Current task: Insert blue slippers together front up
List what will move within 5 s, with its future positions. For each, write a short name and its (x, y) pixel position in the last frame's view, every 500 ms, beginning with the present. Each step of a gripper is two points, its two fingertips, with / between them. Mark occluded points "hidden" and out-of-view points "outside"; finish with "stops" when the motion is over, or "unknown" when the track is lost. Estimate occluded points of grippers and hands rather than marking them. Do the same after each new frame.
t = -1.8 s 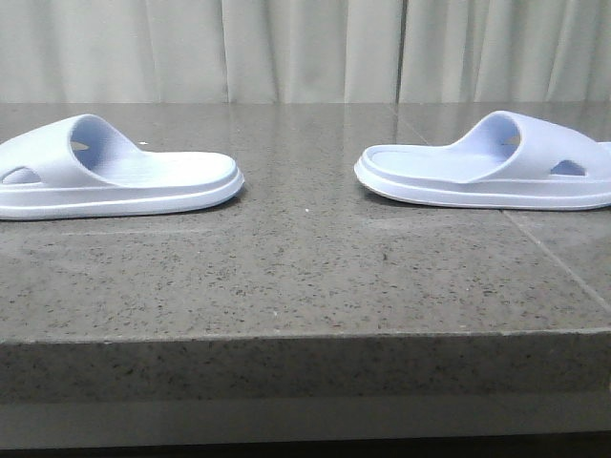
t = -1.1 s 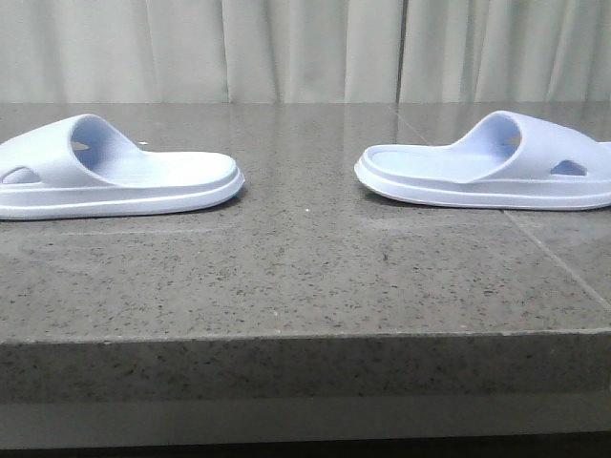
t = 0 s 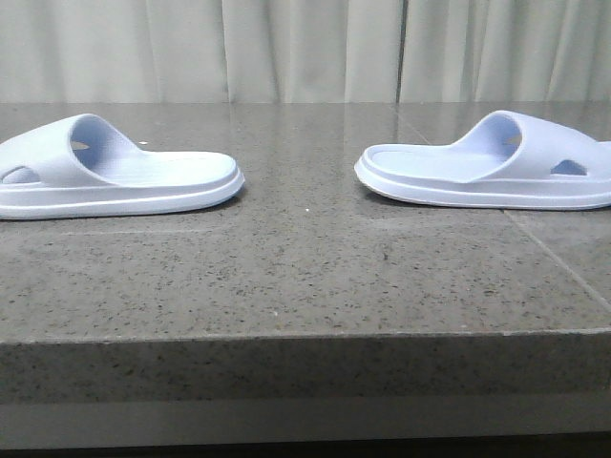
light blue slipper: (107, 176) (107, 176) (107, 176) (107, 176) (107, 176) (107, 176) (107, 176) (107, 176) (111, 176) (121, 176) (131, 145)

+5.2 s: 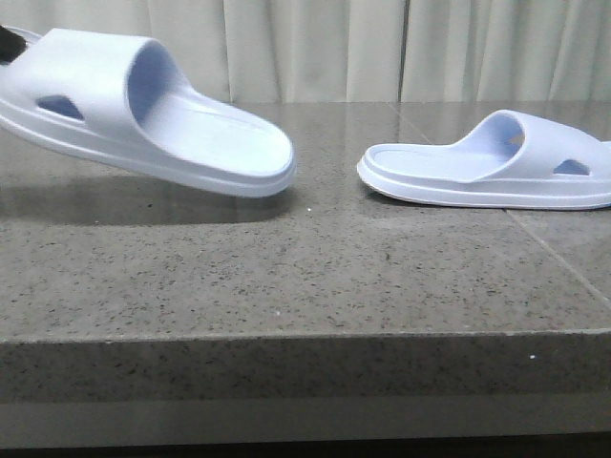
light blue slipper: (136, 117) (148, 106) (147, 115) (147, 117) (145, 118) (155, 119) (212, 139) (270, 178) (273, 187) (262, 191) (269, 190)
light blue slipper: (497, 169) (497, 169) (497, 169) (498, 168) (498, 167) (507, 157) (546, 108) (521, 97) (465, 116) (372, 145) (364, 148)
left gripper: (23, 47)/(5, 67) (30, 45)/(9, 65) (31, 50)/(10, 70) (30, 50)/(10, 70) (29, 51)/(10, 71) (39, 54)/(19, 75) (97, 89)/(73, 110) (156, 148)/(134, 167) (161, 166)/(139, 183) (149, 172)/(128, 189) (155, 170)/(134, 187)
right gripper: outside outside outside outside (603, 146)/(609, 171) (596, 146)/(609, 167) outside outside outside (453, 114)/(476, 127) (463, 105)/(496, 132)

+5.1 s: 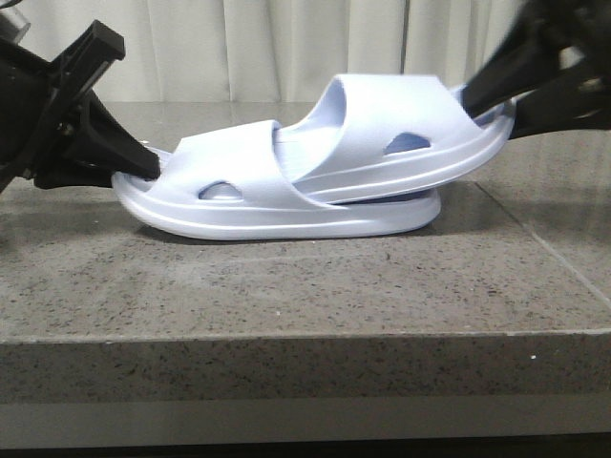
left gripper: (158, 169)/(136, 186) (159, 168)/(137, 186) (126, 126)/(81, 149) (106, 101)/(47, 126) outside outside outside outside outside outside outside

